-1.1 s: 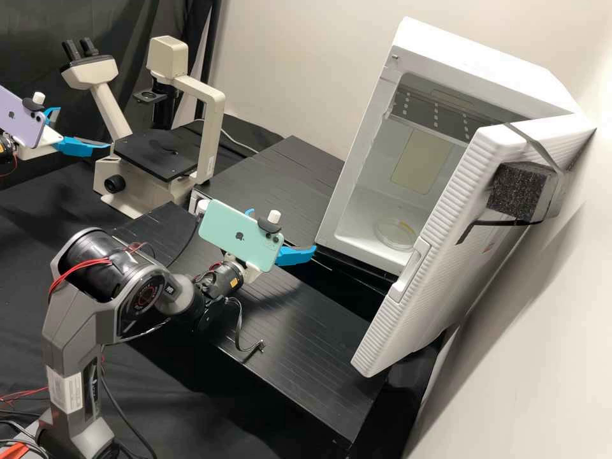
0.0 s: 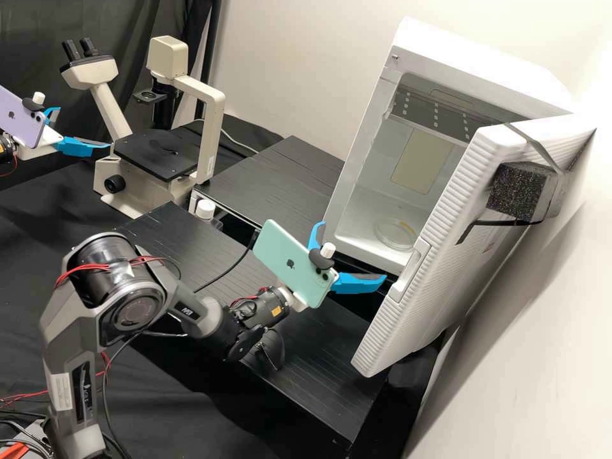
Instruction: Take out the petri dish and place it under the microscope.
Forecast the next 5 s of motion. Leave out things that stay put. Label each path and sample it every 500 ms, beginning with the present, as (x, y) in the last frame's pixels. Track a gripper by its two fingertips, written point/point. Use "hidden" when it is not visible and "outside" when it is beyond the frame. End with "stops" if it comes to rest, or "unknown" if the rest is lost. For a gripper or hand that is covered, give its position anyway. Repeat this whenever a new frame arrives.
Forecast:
robot's right gripper: (388, 277)/(328, 223) (416, 266)/(356, 216) (427, 257)/(366, 213) (430, 259)/(371, 218) (427, 256)/(368, 218) (417, 246)/(382, 224) (413, 244)/(378, 223) (412, 243)/(377, 223) (410, 242)/(375, 222) (416, 244)/(380, 222) (421, 245)/(385, 220)

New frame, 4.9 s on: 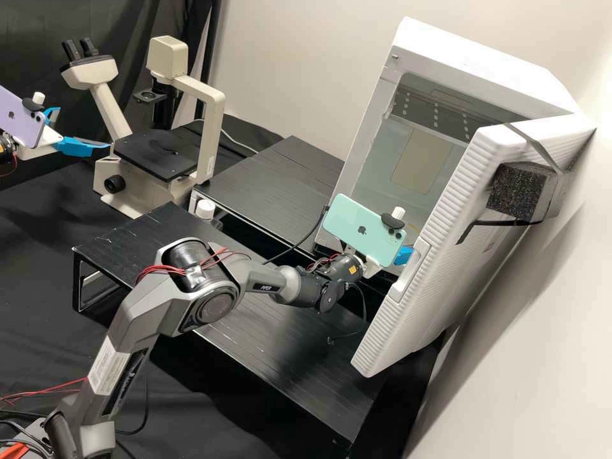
clear petri dish: (398, 236) (378, 237) (306, 206) (212, 160) (180, 146) (169, 146) stops
robot's right gripper: (423, 245)/(387, 220) (397, 253)/(360, 226) (324, 216)/(282, 192) (229, 157)/(182, 145) (195, 143)/(151, 133) (191, 146)/(151, 136) (181, 142)/(142, 136) (184, 143)/(147, 138) (191, 147)/(141, 140) (197, 152)/(134, 143) (196, 152)/(132, 141)

